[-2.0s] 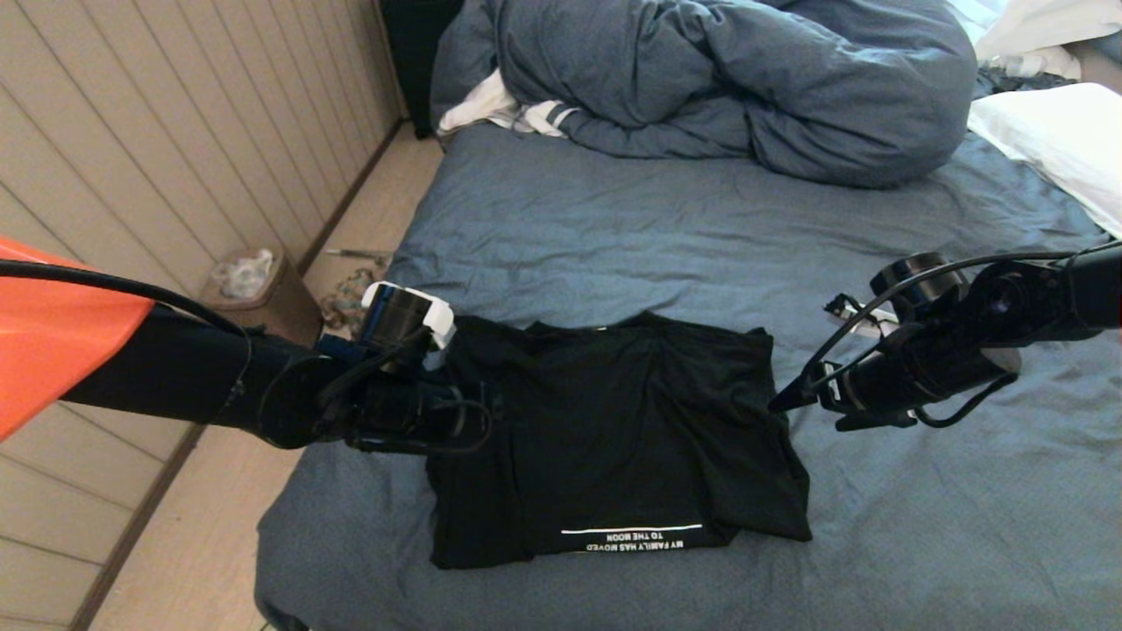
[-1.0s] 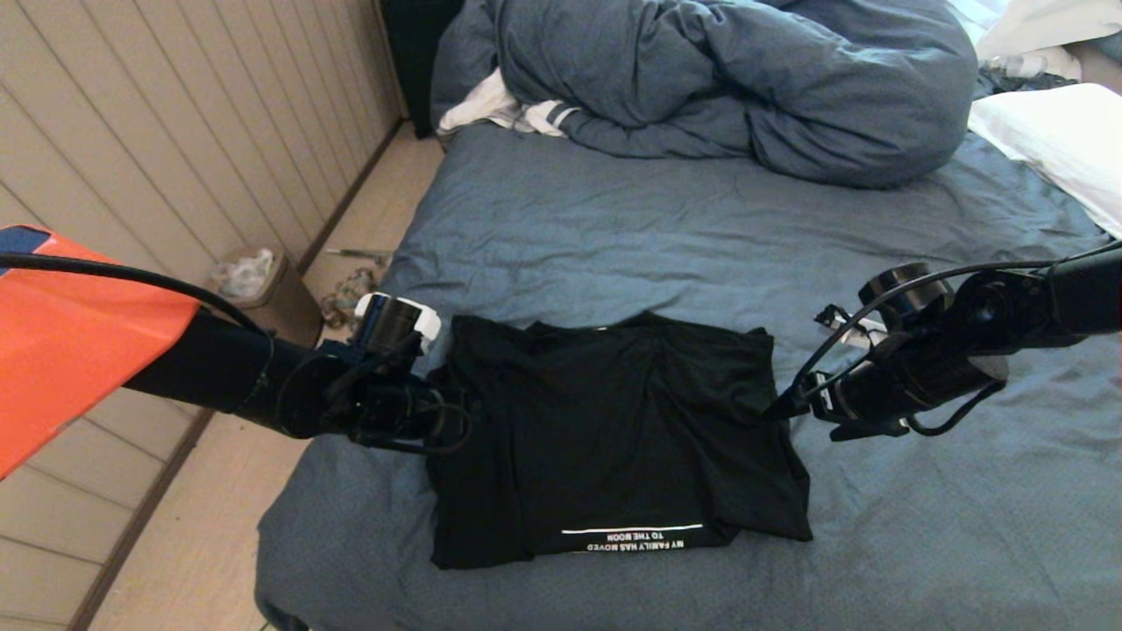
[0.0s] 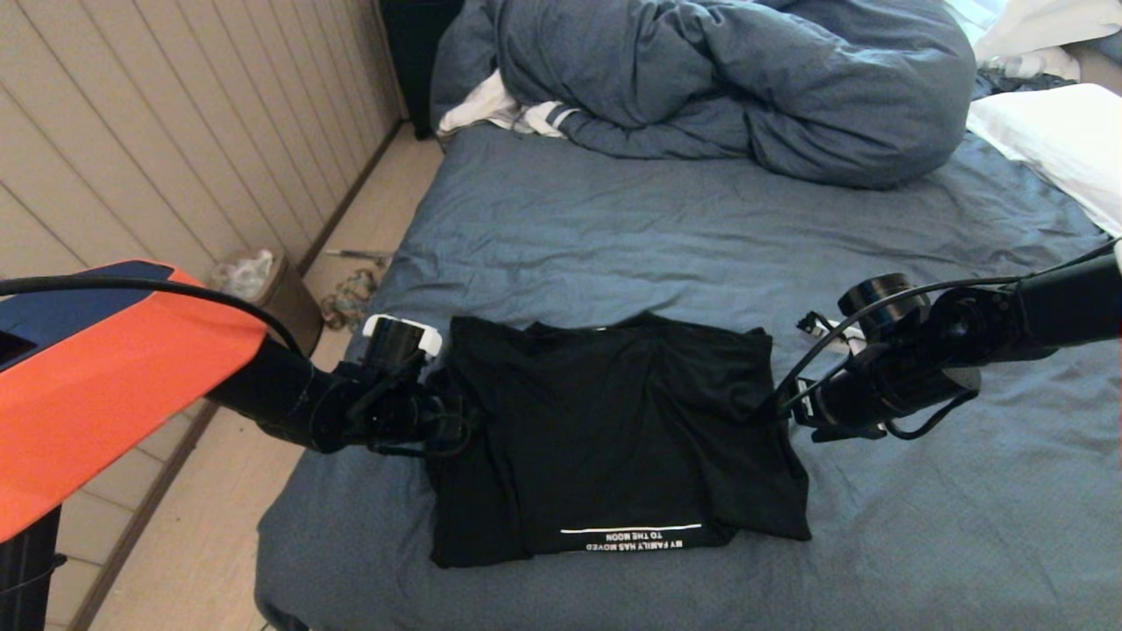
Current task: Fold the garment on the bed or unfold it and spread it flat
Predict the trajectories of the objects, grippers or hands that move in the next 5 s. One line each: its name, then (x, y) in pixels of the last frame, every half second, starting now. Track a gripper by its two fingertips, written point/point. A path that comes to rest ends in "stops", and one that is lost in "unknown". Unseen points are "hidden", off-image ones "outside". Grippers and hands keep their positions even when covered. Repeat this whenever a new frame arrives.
robot's left gripper: (411, 419)/(478, 418) (410, 420)/(476, 418) (409, 421)/(476, 419) (409, 422)/(476, 420) (407, 423)/(475, 421) (408, 422)/(475, 420) (408, 421)/(475, 418) (407, 417)/(474, 414) (398, 406)/(466, 401) (389, 405)/(458, 400) (387, 391)/(460, 382)
robot's right gripper: (744, 426)/(809, 436) (732, 433)/(796, 442) (738, 445)/(769, 448) (759, 442)/(762, 442) (778, 435)/(781, 435) (790, 435)/(793, 435) (789, 439)/(792, 439) (777, 442)/(780, 443) stops

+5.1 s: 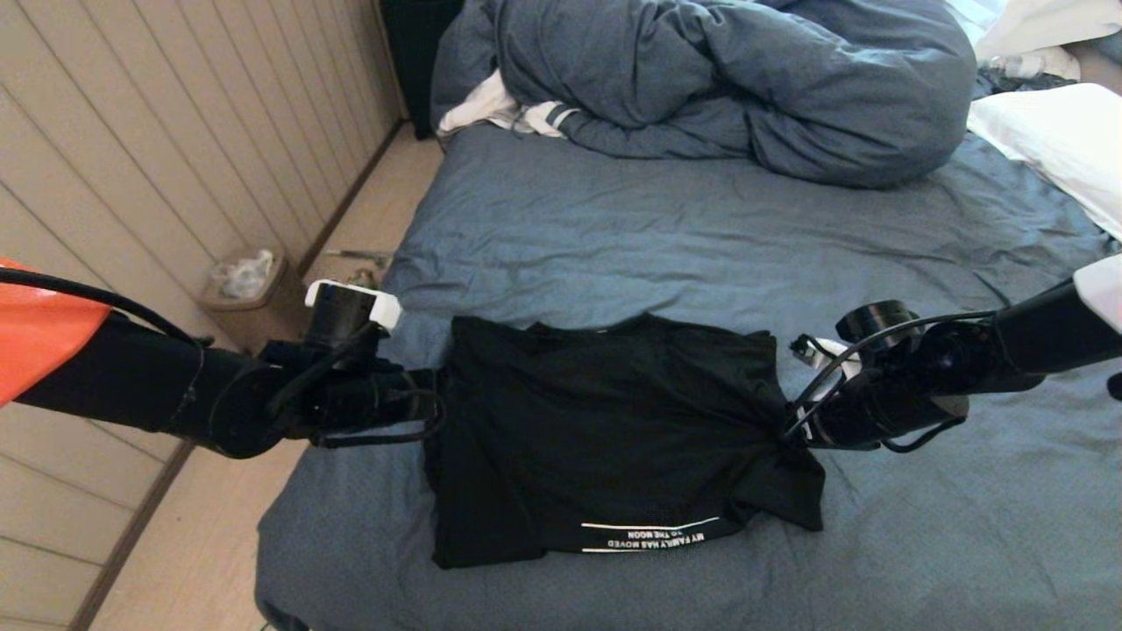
robot's left gripper: (395, 400)/(468, 391) (447, 421)/(493, 419) (495, 499)/(496, 499) (496, 516)/(497, 517) (489, 515)/(490, 515) (489, 515)/(490, 515) (488, 511)/(489, 511) (489, 506)/(490, 506) stops
robot's right gripper: (777, 445)/(780, 445) (778, 445)/(782, 445) (779, 445)/(782, 445) (778, 447)/(781, 447) (783, 444)/(787, 444) (806, 425)/(809, 425) (807, 429)/(814, 429) (793, 434)/(835, 433) (774, 473)/(830, 469) (778, 494)/(823, 490) (794, 502)/(796, 502)

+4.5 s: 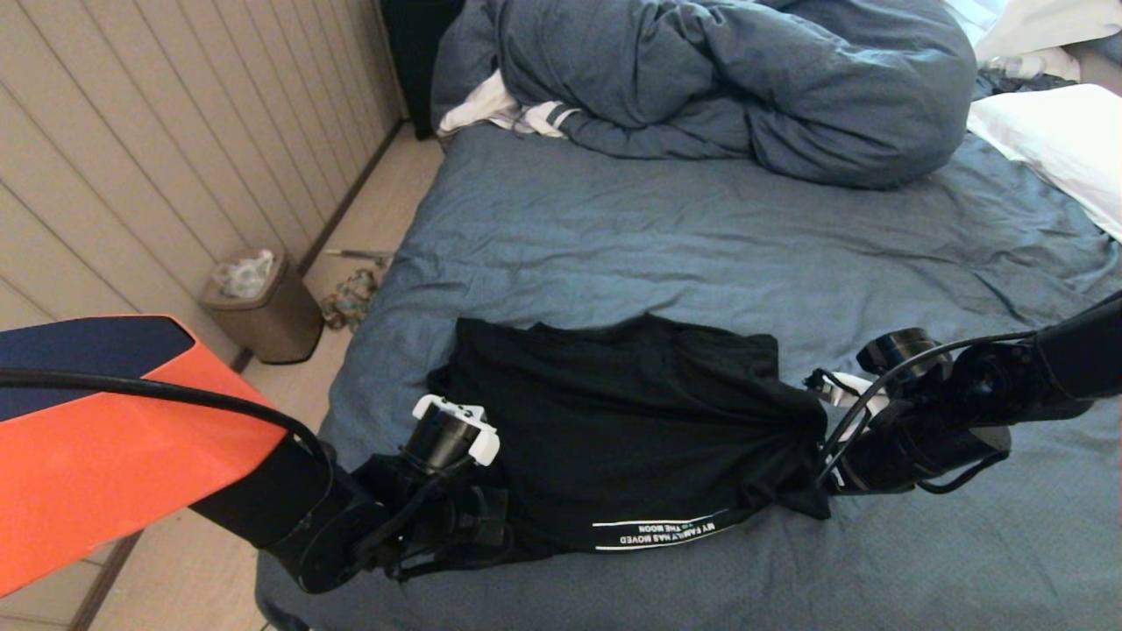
robot's right gripper: (777, 493)/(825, 489) (794, 502)/(796, 501) (827, 503)/(829, 502) (872, 522)/(874, 522) (872, 535)/(873, 535) (864, 541)/(876, 539) (849, 529)/(896, 522) (844, 411)/(872, 410) (797, 368)/(810, 368) (762, 369)/(802, 367) (741, 364)/(773, 364)

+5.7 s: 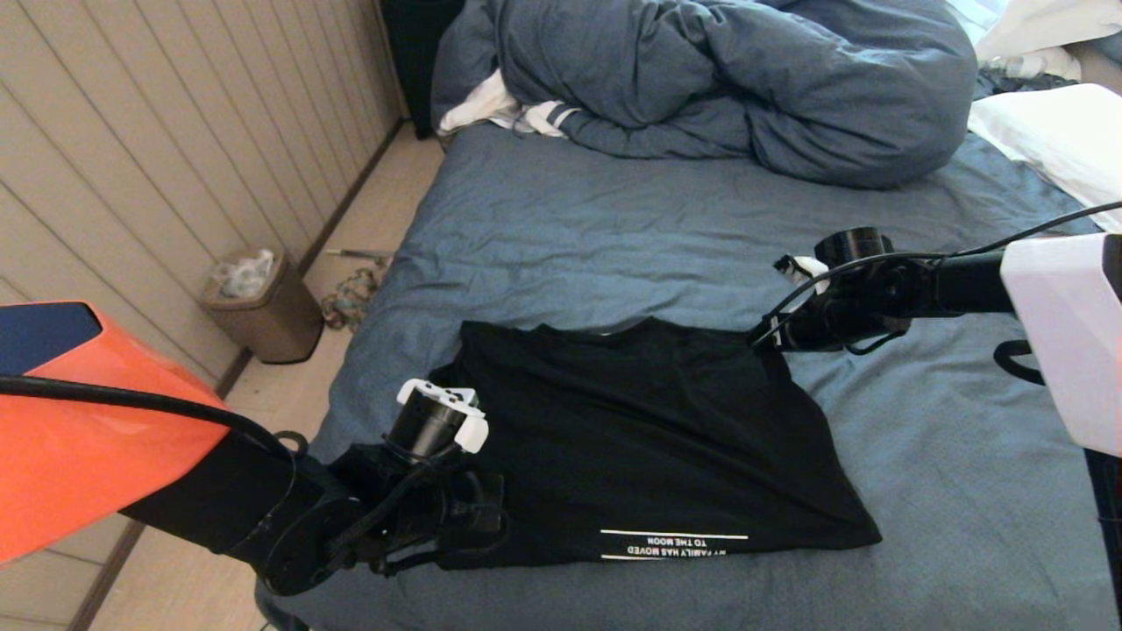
robot's left gripper: (489, 488)/(490, 488) (489, 488)/(490, 489) (489, 488)/(490, 488) (488, 488)/(489, 488) (484, 468)/(485, 468) (435, 407)/(436, 407) (407, 392)/(408, 391) (403, 372)/(405, 372) (405, 370)/(406, 370) (403, 380)/(404, 379) (399, 365)/(400, 364)
robot's right gripper: (759, 342)/(761, 342) (769, 336)/(770, 336) (778, 332)/(779, 332) (767, 336)/(792, 335) (765, 327)/(811, 332) (814, 348)/(829, 351) (824, 399)/(834, 401) (792, 411)/(836, 418) (774, 421)/(828, 429) (741, 418)/(788, 422) (762, 418)/(765, 418)

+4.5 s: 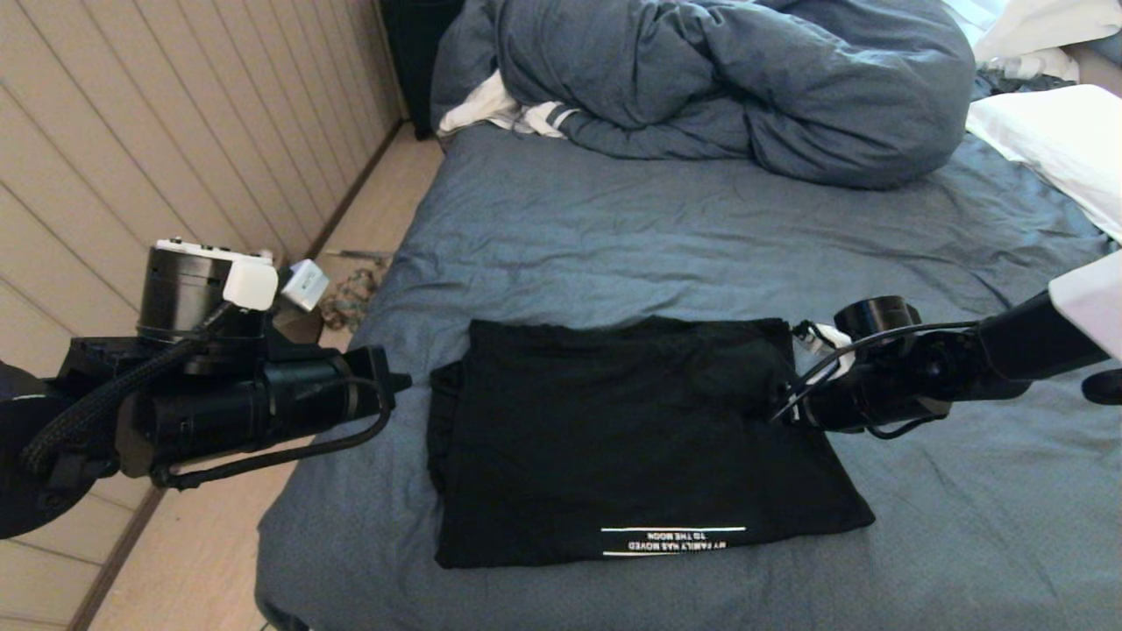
black printed T-shirt: (642, 442) (657, 440) (673, 438) (697, 437) (747, 439) (751, 441) (712, 444) (683, 447) stops
robot's left gripper: (404, 380)/(406, 380) (399, 364)/(400, 364) (398, 369)/(399, 368) (395, 376)/(396, 376) (395, 376)/(396, 376) (396, 380)/(397, 380) (409, 398)/(410, 397) (415, 408)/(416, 408) stops
robot's right gripper: (740, 418)/(790, 422) (761, 419)/(764, 419) (798, 402)/(801, 403) (850, 402)/(853, 402) (928, 416)/(931, 417) (899, 385)/(902, 386) (788, 368)/(791, 368) (686, 378)/(689, 377) (646, 386)/(649, 385) (629, 400)/(633, 398) (611, 401)/(644, 383)

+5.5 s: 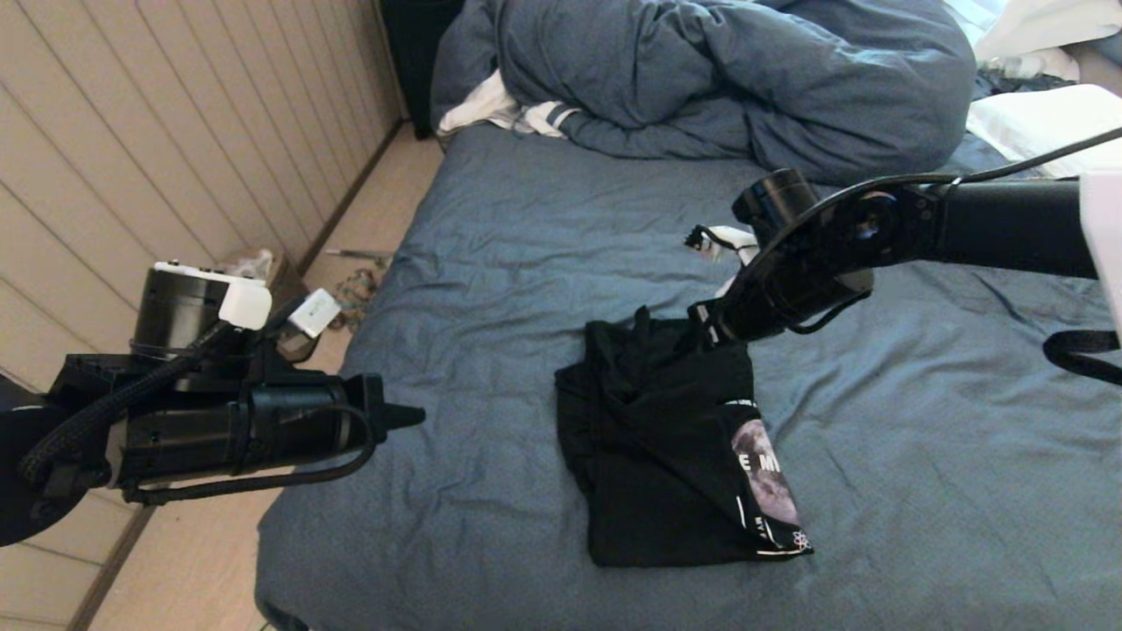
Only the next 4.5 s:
robot's left gripper: (419, 415)/(420, 414) (424, 423)/(425, 423) (430, 429)/(431, 429) (432, 433)/(433, 432) (432, 432)/(433, 432) (435, 436)/(437, 436) (440, 443)/(441, 442) (442, 444)/(443, 444) (448, 451)/(450, 451) (456, 458)/(457, 458)
robot's right gripper: (673, 350)/(696, 344) (718, 358)/(720, 358) (689, 392)/(691, 392) (659, 438)/(661, 438) (605, 488)/(607, 487) (648, 446)/(650, 445) (649, 456)/(690, 435) (653, 479)/(699, 453) (660, 468)/(662, 467) (670, 524)/(672, 522)

